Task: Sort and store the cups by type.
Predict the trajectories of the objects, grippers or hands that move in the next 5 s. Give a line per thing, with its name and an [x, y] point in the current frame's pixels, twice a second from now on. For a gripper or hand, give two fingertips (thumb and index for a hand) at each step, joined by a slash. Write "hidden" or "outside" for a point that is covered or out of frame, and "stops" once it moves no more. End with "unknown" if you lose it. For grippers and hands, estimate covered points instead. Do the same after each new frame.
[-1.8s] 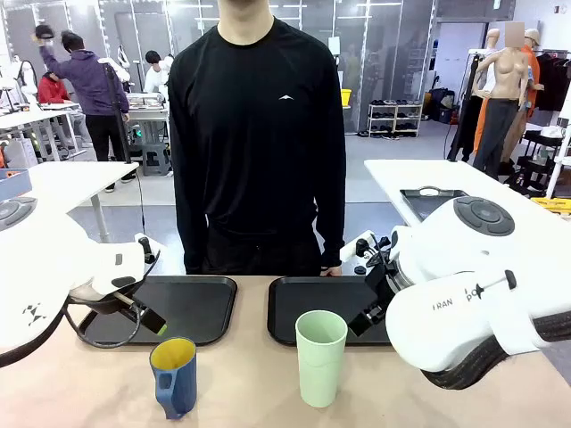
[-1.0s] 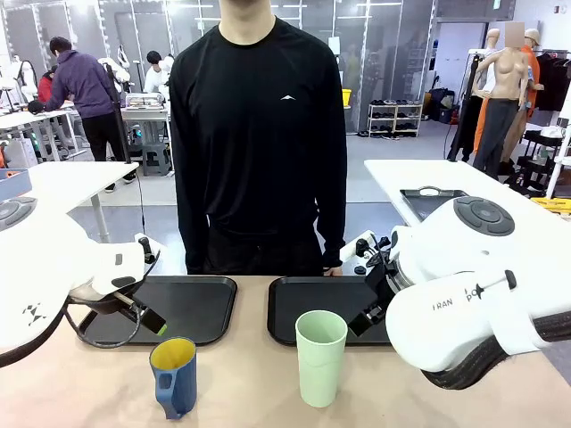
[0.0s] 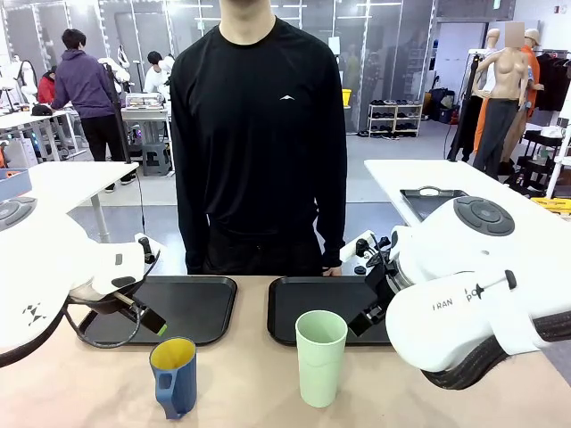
hand on the right: [324, 276]/[331, 285] [324, 276]/[331, 285] [323, 276]/[330, 285] [323, 276]/[330, 285] [322, 276]/[330, 285] [322, 276]/[329, 285] [321, 277]/[328, 286] [321, 277]/[328, 286] [317, 276]/[325, 285] [302, 227]/[312, 241] [286, 170]/[299, 191]
robot's left gripper: [162, 330]/[134, 310] [157, 322]/[127, 303] [143, 277]/[110, 256] [129, 246]/[93, 224] [126, 245]/[90, 222] [110, 253]/[74, 230] [94, 284]/[60, 269] [93, 295]/[60, 281] stops
robot's right gripper: [384, 307]/[354, 329] [392, 296]/[362, 318] [411, 237]/[376, 262] [431, 203]/[389, 230] [434, 202]/[391, 231] [447, 218]/[406, 244] [464, 253]/[425, 270] [454, 267]/[418, 280] stops

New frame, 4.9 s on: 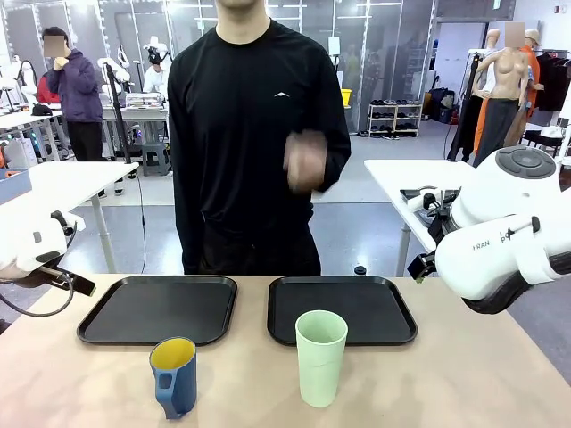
hand on the right: [286, 164]/[299, 185] [284, 192]/[302, 218] [282, 220]/[304, 251] [281, 238]/[306, 273] [282, 241]/[306, 276] [283, 244]/[306, 280] [282, 242]/[305, 277] stops
robot's right gripper: [453, 265]/[417, 278] [453, 265]/[417, 278] [453, 265]/[417, 278] [453, 265]/[417, 278] [459, 266]/[424, 281] [493, 269]/[460, 290] [504, 268]/[480, 294] [481, 281]/[462, 305] [478, 280]/[458, 304] [481, 293]/[463, 318] [497, 300]/[483, 327]

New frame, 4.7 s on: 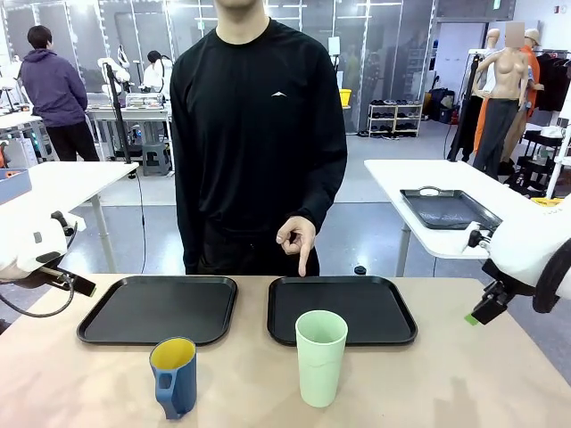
robot's right gripper: [489, 295]/[471, 320] [494, 303]/[484, 331] [484, 308]/[476, 337] [479, 309]/[473, 339] [451, 311]/[449, 340] [430, 319]/[430, 348] [414, 329]/[419, 359] [391, 335]/[400, 368] [375, 331]/[381, 365] [357, 344]/[365, 379] [335, 343]/[340, 377]

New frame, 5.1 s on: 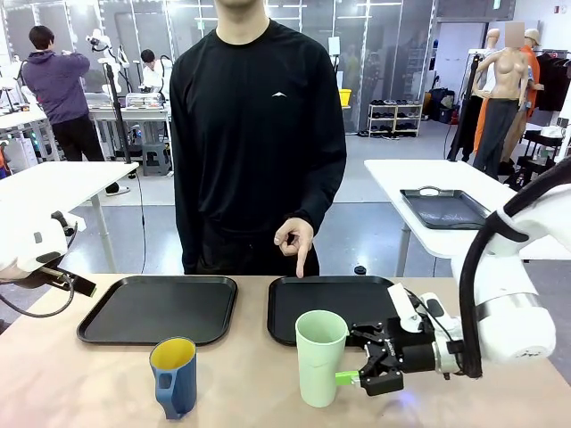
light green tumbler: [320, 358] [310, 362] [310, 362] [308, 362] [317, 344] [340, 300] [354, 282] stops
hand on the right: [277, 243]/[300, 277] [277, 243]/[299, 278] [277, 245]/[300, 279] [277, 246]/[300, 281] [275, 244]/[296, 274] [272, 238]/[287, 256] [308, 257]/[315, 266] [315, 267]/[319, 272] [310, 266]/[314, 270] [300, 264]/[306, 267] [284, 96]/[294, 91]
robot's right gripper: [330, 344]/[335, 377] [309, 350]/[314, 383] [303, 352]/[307, 385] [297, 354]/[300, 379] [299, 347]/[302, 375] [327, 295]/[331, 321] [345, 271]/[348, 292] stops

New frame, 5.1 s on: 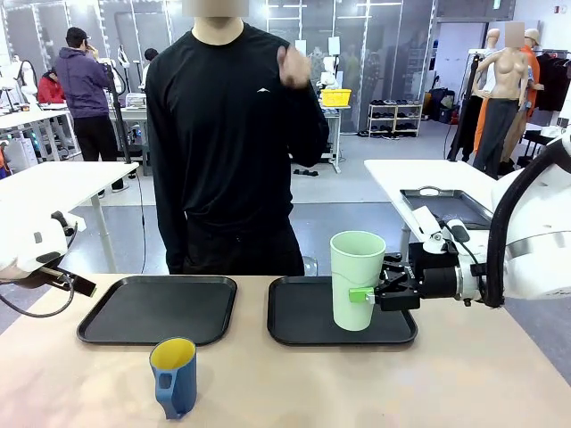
light green tumbler: [356, 279] [356, 279] [356, 279] [351, 267] [344, 252] [342, 246] [344, 255] [344, 277] stops
hand on the right: [281, 53]/[292, 47] [290, 236]/[313, 267] [282, 241]/[305, 273] [281, 243]/[303, 276] [284, 241]/[304, 275] [282, 240]/[301, 274] [280, 240]/[300, 274] [280, 240]/[299, 274] [280, 241]/[300, 274] [293, 255]/[306, 273] [306, 269]/[311, 273]
robot's right gripper: [345, 272]/[348, 294] [345, 272]/[348, 294] [345, 272]/[348, 294] [342, 262]/[343, 284] [336, 246]/[334, 264] [337, 240]/[334, 256] [338, 251]/[336, 266] [338, 274]/[338, 290] [337, 277]/[337, 294] [340, 279]/[339, 298] [348, 277]/[348, 295]

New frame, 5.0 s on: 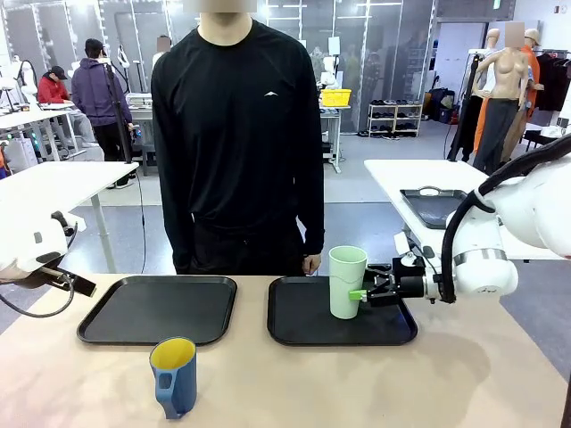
hand on the left: outside outside outside outside outside outside outside [170, 185]/[158, 194] [195, 227]/[172, 254] [191, 258]/[176, 293] [190, 268]/[177, 304]
robot's right gripper: [348, 277]/[348, 295] [367, 275]/[368, 292] [385, 278]/[386, 294] [383, 279]/[384, 295] [383, 279]/[384, 295] [383, 279]/[384, 295] [417, 274]/[418, 298] [446, 296]/[447, 328] [459, 297]/[460, 331] stops

